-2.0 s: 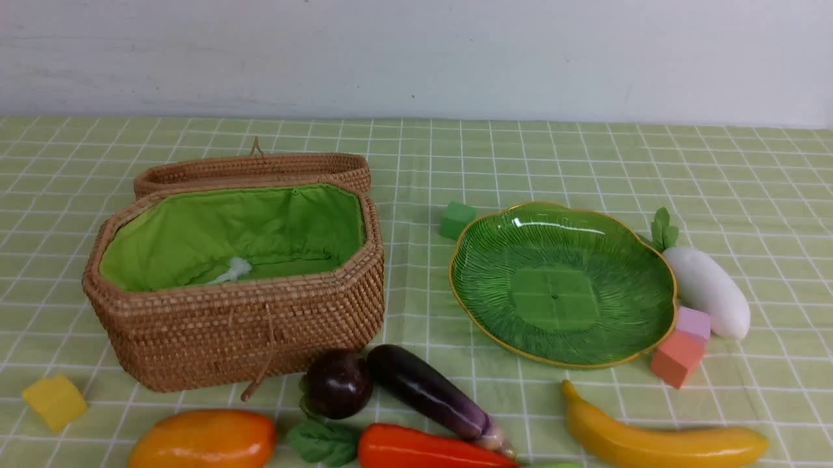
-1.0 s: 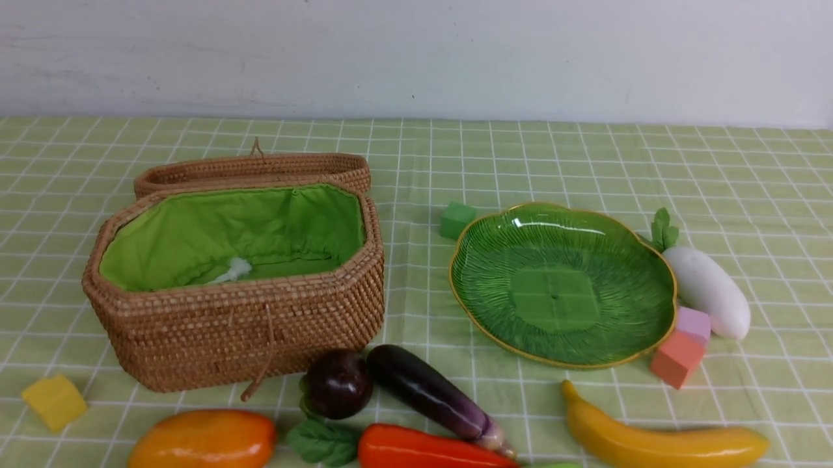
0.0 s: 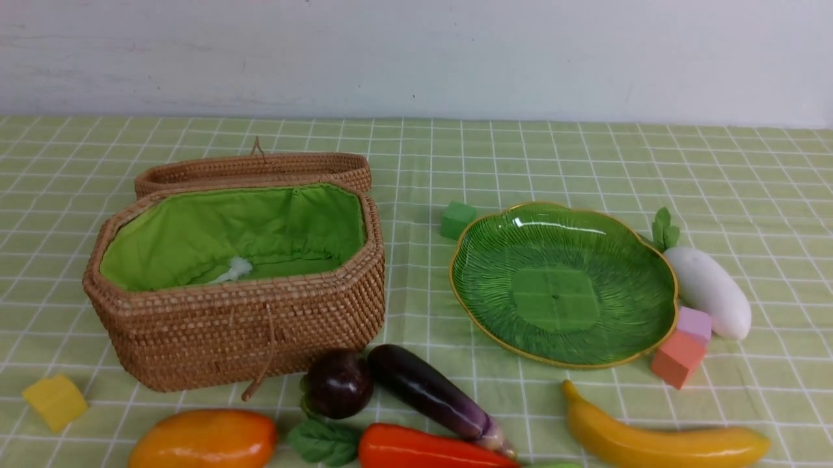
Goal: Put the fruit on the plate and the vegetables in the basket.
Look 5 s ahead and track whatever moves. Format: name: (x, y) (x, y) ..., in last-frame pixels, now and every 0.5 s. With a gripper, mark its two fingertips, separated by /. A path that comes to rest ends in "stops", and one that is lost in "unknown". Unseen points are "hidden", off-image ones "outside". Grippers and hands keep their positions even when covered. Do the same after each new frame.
yellow banana: (657, 441) (657, 441) (657, 441) (657, 441) (657, 441) (657, 441) (658, 443) (653, 431) (614, 329) (575, 248) (546, 258)
robot's right gripper: outside outside outside outside (654, 368)/(672, 352) (689, 448)/(690, 404) outside/(659, 416) outside/(648, 458) (549, 246)/(564, 217) (552, 242)/(578, 234) (509, 253)/(555, 233)

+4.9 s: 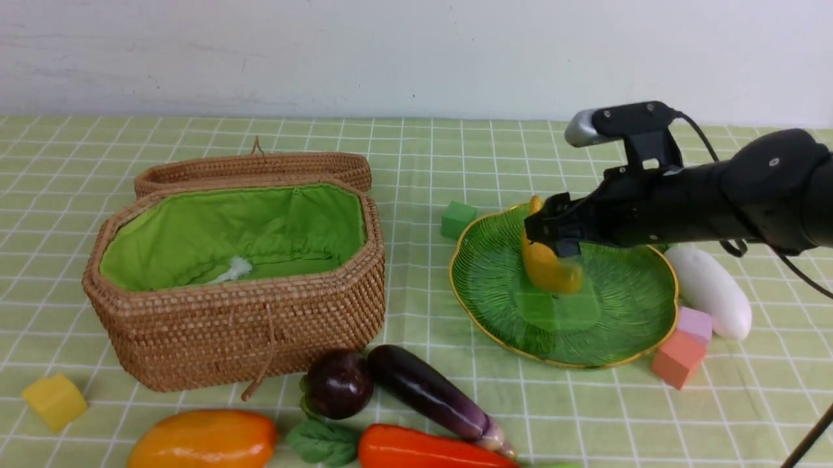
yellow banana: (547, 254) (545, 278) (556, 290) (535, 299) stops
purple eggplant: (433, 395) (433, 395) (433, 395) (438, 384) (413, 291) (261, 138) (243, 241) (234, 289) stops
green bitter gourd: (557, 467) (557, 467) (557, 467) (557, 467) (557, 467) (557, 467) (557, 467) (557, 467) hidden hidden (510, 442)
robot's right gripper: (529, 231)/(583, 216) (384, 348)/(413, 304) (398, 382)/(427, 327) (424, 420)/(441, 386) (430, 332)/(442, 292) (222, 139)/(249, 105) (206, 191)/(249, 147) (396, 216)/(432, 157) outside/(565, 438) outside/(536, 460) outside/(532, 420)

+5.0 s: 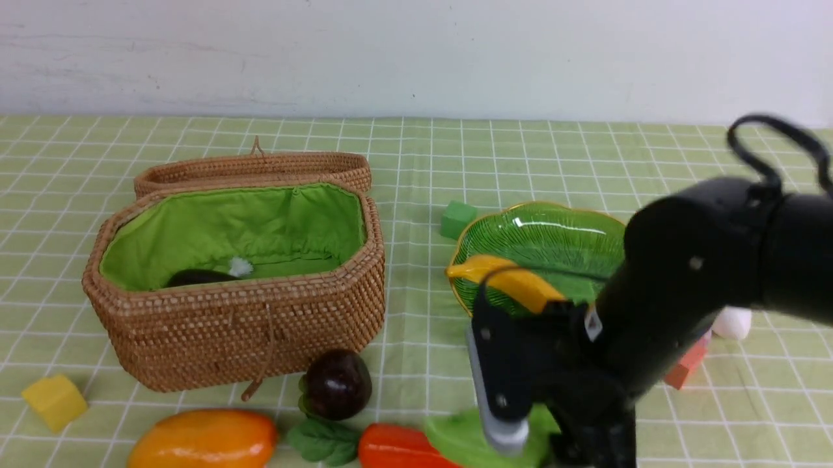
green bitter gourd: (510, 442) (234, 78) (250, 174) (265, 213) (280, 251) (286, 266) stops
white radish with leaves: (704, 283) (704, 283) (704, 283) (704, 283) (704, 283) (706, 283) (727, 234) hidden (247, 185) (256, 246) (257, 260)
robot's right gripper: outside/(532, 420) (239, 151)/(272, 113) (245, 223)/(283, 189) (437, 215)/(468, 168) (716, 232)/(773, 225) (692, 261)/(736, 247) (686, 308)/(720, 296) outside (241, 197)/(275, 161) (236, 227)/(278, 186) (451, 53)/(480, 32)

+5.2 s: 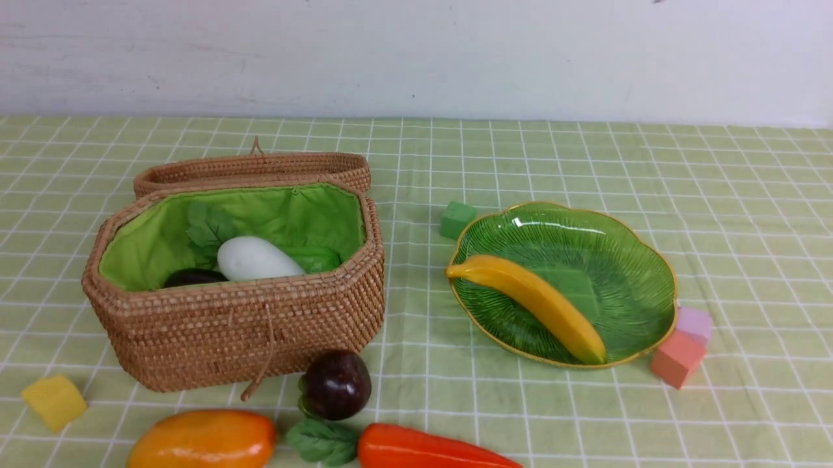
robot's left gripper: outside outside outside outside outside outside outside outside outside outside (126, 220)/(159, 231)

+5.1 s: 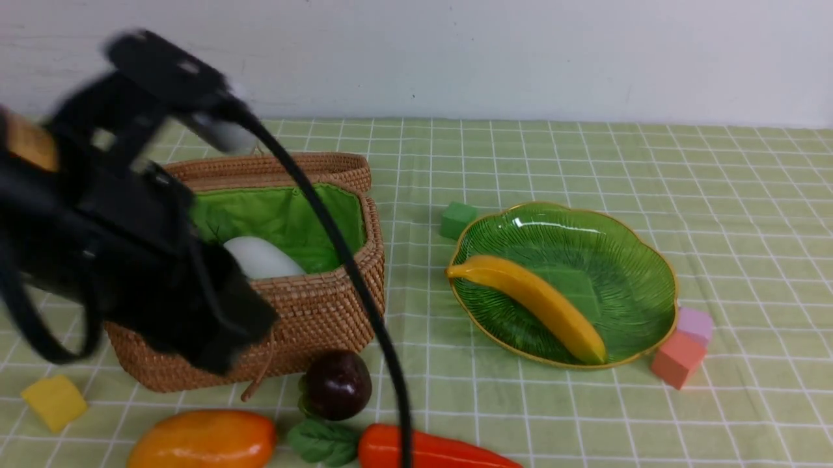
orange carrot with leaves: (411, 450) (409, 452) (406, 454) (394, 427) (349, 284) (273, 175) (204, 227) (215, 285) hidden hidden (215, 292)
orange mango: (203, 443) (203, 443) (203, 443) (203, 443) (203, 443) (203, 443) (203, 443) (203, 443) (203, 443) (208, 442) (231, 430)
robot's left gripper: (237, 300)/(260, 323) (439, 367)/(438, 431) (464, 416)/outside (453, 460)/outside (504, 397)/(511, 433) (292, 122)/(307, 149) (255, 166)/(278, 202) (194, 204)/(225, 260) (186, 372)/(207, 437) (189, 406)/outside (212, 444)/outside

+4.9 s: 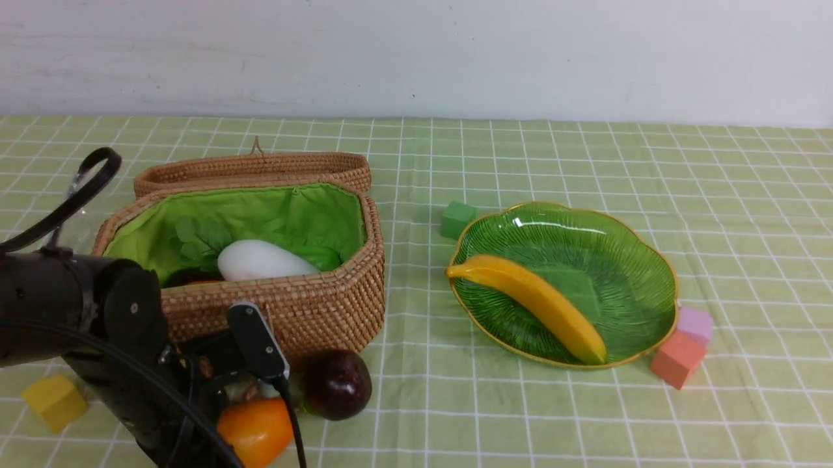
orange mango: (226, 438) (249, 396) (361, 300) (538, 215) (589, 253) (608, 276) (598, 258) (601, 266) stops
dark purple mangosteen: (337, 385) (337, 385) (337, 385) (337, 385) (337, 385) (337, 385) (337, 385) (337, 385) (341, 390) (347, 398) (363, 396)
robot's left gripper: (207, 442)/outside (210, 436)/outside (318, 293)/(347, 337) (535, 252)/(582, 270) (555, 271)/(605, 279) (543, 270)/(608, 280) (449, 192)/(510, 214) (333, 353)/(400, 356) (314, 362)/(374, 356) (323, 389)/(381, 391) (344, 371)/(403, 376)

